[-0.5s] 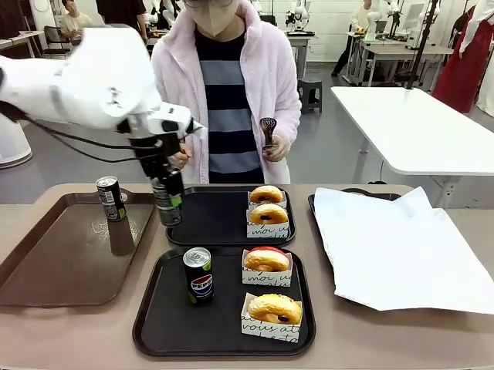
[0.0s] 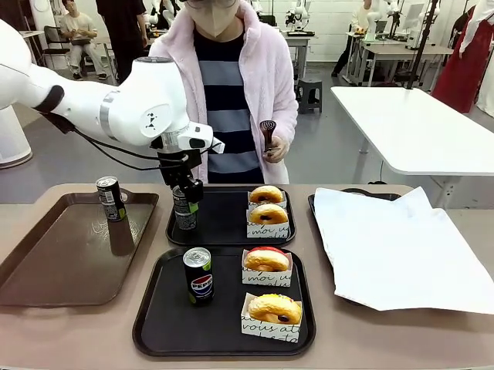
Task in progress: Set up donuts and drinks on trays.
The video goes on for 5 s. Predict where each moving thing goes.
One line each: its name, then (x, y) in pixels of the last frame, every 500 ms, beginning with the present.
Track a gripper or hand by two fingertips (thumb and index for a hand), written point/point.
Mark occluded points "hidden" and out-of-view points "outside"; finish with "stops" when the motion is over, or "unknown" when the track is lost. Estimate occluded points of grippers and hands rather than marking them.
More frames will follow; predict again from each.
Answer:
hand on the left: (188, 154)/(184, 160) (197, 154)/(193, 159) (206, 154)/(202, 158) (206, 161)/(202, 166) (201, 172)/(197, 179) (195, 184)/(192, 192) outside outside outside outside outside
hand on the right: (272, 141)/(265, 156) (278, 142)/(271, 156) (284, 142)/(276, 156) (287, 143)/(279, 156) (288, 144)/(280, 158) (289, 146)/(281, 159) (287, 146)/(280, 159) (286, 145)/(279, 158) stops
robot's left gripper: (194, 210)/(182, 201) (198, 215)/(182, 203) (199, 211)/(181, 197) (200, 203)/(180, 188) (177, 185)/(153, 171) (122, 179)/(92, 170) (124, 179)/(93, 170) (104, 173)/(71, 166) (41, 165)/(3, 162) (43, 167)/(6, 163) (22, 170)/outside

